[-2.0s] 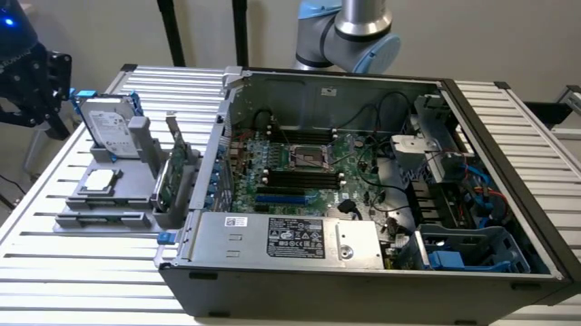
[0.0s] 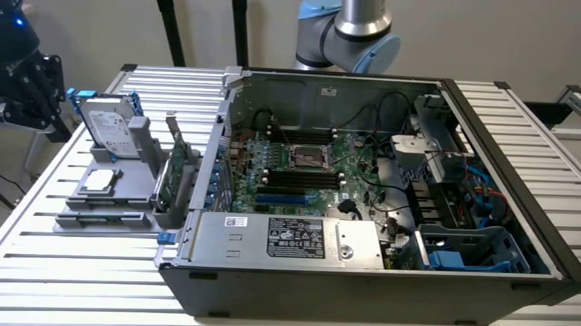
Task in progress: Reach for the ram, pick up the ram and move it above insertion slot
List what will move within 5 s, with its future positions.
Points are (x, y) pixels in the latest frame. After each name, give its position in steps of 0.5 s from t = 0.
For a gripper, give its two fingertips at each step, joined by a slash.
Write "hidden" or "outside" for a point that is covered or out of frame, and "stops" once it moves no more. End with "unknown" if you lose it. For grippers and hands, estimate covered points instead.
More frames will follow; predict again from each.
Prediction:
gripper: (66, 140)/(66, 140) (69, 135)/(62, 146) (71, 138)/(63, 152) (71, 146)/(63, 161) (71, 155)/(64, 170) (72, 163)/(64, 178) (73, 169)/(65, 185) (74, 174)/(67, 189) (76, 178)/(68, 194) (78, 182)/(71, 198) (80, 186)/(74, 201)

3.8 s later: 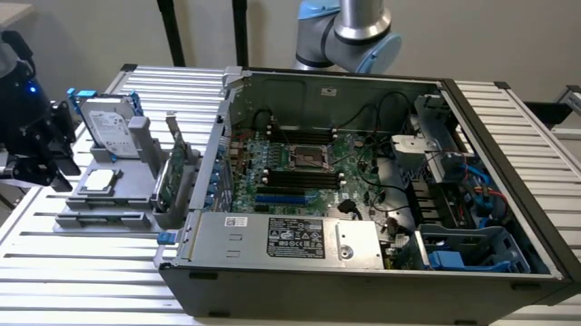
gripper: (75, 176)/(68, 192) (77, 180)/(69, 196) (79, 184)/(72, 200) (82, 188)/(75, 204) (84, 192)/(78, 207) (87, 195)/(81, 211) (89, 199)/(83, 214) (92, 202)/(86, 217) (94, 206)/(88, 221) (96, 209)/(91, 224) (99, 211)/(93, 226)

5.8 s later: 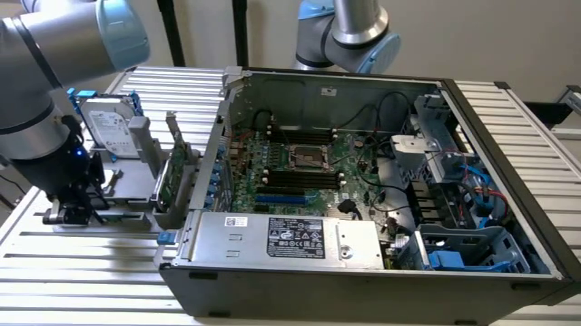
green RAM stick: (103, 218) (103, 218) (103, 218) (103, 218) (103, 218) (103, 218) (102, 218) (101, 216) (98, 211) (94, 206) (89, 198)
gripper: (102, 212)/(97, 227) (106, 213)/(101, 228) (107, 214)/(102, 229) (105, 219)/(103, 225) (104, 221)/(103, 223) (104, 221)/(103, 223) (105, 221)/(104, 222) (104, 219)/(104, 221) (102, 216)/(102, 218) (98, 209)/(97, 211) (93, 201)/(92, 203)

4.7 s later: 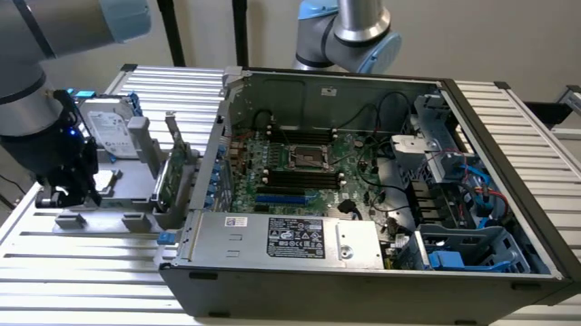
green RAM stick: (92, 203) (88, 195) (86, 187) (88, 176) (94, 167) (101, 155) (110, 145) (126, 140) (142, 136) (158, 131) (175, 128)
gripper: (96, 206)/(95, 208) (91, 197)/(90, 199) (89, 188)/(88, 190) (94, 178)/(93, 180) (102, 167)/(102, 169) (114, 156)/(113, 158) (125, 144)/(124, 146) (137, 132)/(137, 134) (155, 129)/(154, 131) (174, 128)/(174, 130) (194, 127)/(193, 129)

